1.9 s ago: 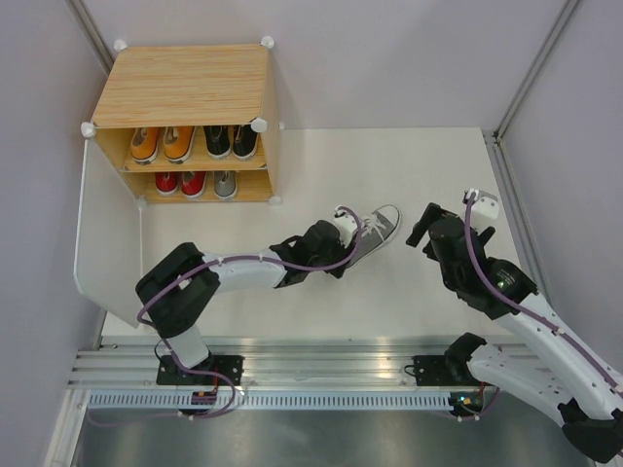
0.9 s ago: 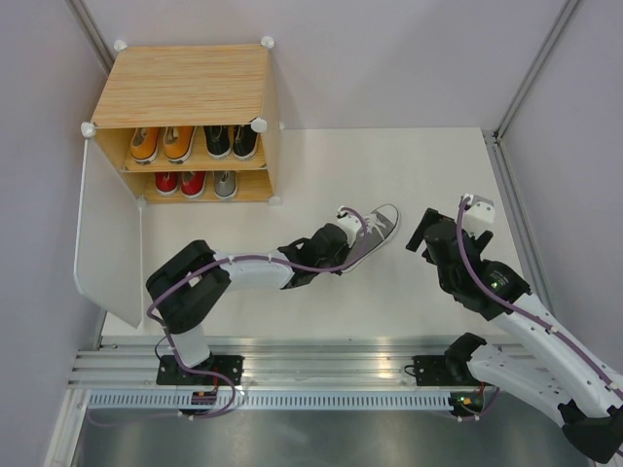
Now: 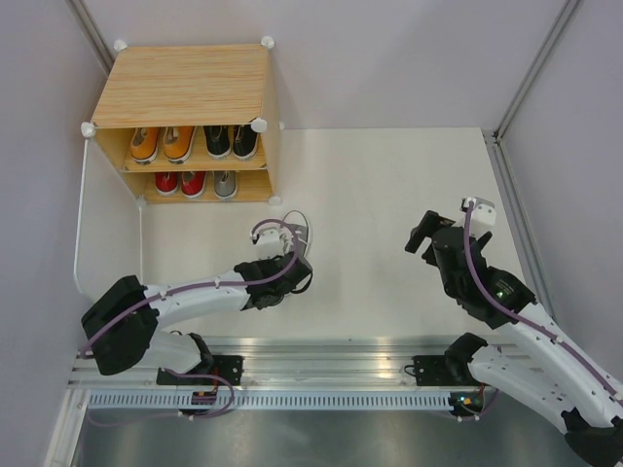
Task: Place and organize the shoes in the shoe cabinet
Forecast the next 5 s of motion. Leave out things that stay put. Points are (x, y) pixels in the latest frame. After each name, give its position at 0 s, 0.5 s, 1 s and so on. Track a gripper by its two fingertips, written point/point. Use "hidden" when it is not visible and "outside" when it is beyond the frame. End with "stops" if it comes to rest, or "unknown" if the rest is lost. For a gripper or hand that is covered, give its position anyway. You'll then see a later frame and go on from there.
grey sneaker with white laces: (293, 249) (261, 257) (258, 238) (256, 218) (254, 206) (253, 194) (253, 177) (253, 172) stops
robot's left gripper: (279, 278)/(279, 278) (255, 275)/(255, 275) (252, 260)/(252, 260) (257, 239)/(257, 239) (250, 232)/(250, 232) (254, 221)/(254, 221) (248, 204)/(248, 204) (248, 194)/(248, 194) (249, 186)/(249, 186) (240, 182)/(254, 179) (245, 188)/(254, 186)
robot's right gripper: (414, 230)/(449, 242) (417, 231)/(453, 242) (423, 234)/(458, 245) (424, 234)/(459, 245) (426, 233)/(461, 245) (425, 234)/(460, 245) (420, 229)/(456, 240) (421, 227)/(457, 239) (425, 227)/(462, 240) stops

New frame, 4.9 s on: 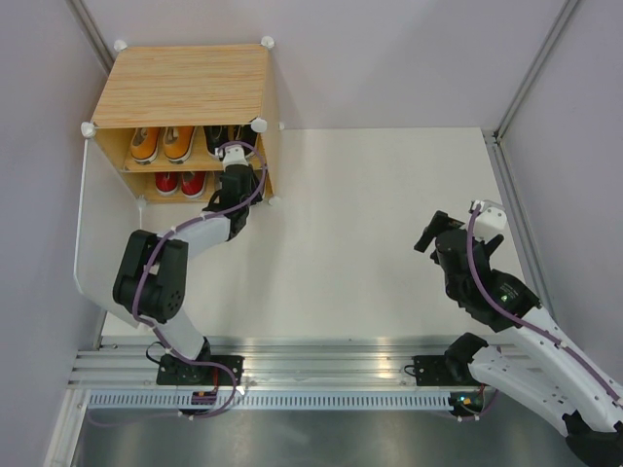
robot's left gripper: (244, 188)/(254, 186) (250, 186)/(250, 186) (250, 181)/(250, 181) (236, 188)/(253, 183) (223, 199)/(227, 197) (214, 193)/(218, 192) (214, 189)/(218, 187) (206, 199)/(223, 191) (161, 202)/(194, 186) (78, 211)/(118, 187) (60, 246)/(97, 220)
robot's right gripper: (427, 229)/(463, 242) (427, 229)/(463, 243) (426, 229)/(461, 243) (425, 229)/(461, 242) (424, 229)/(459, 242) (424, 229)/(459, 243) (423, 229)/(458, 242) (425, 222)/(462, 234) (425, 222)/(463, 229) (417, 221)/(456, 224) (409, 225)/(447, 225)

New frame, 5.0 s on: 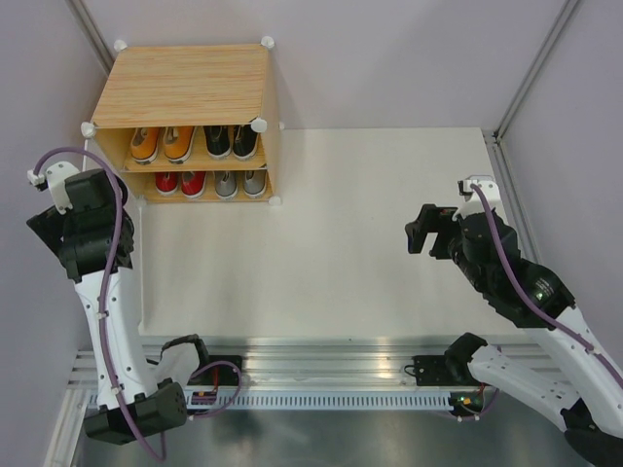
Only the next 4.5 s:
white cabinet door: (112, 238) (126, 234) (150, 219) (179, 193) (189, 168) stops
robot's left gripper: (63, 247)/(100, 221) (105, 245)/(141, 222) (152, 213)/(183, 196) (178, 168)/(199, 155) (198, 138)/(219, 127) (207, 130)/(235, 123) (187, 137)/(220, 131) (133, 209)/(173, 198) (115, 293)/(152, 276) (119, 301)/(153, 282)
robot's right gripper: (408, 225)/(446, 225) (411, 224)/(449, 224) (421, 224)/(460, 224) (434, 226)/(473, 231) (433, 223)/(472, 230) (435, 221)/(475, 230) (440, 220)/(480, 228) (478, 214)/(521, 222) (496, 233)/(541, 239) (492, 236)/(535, 242)

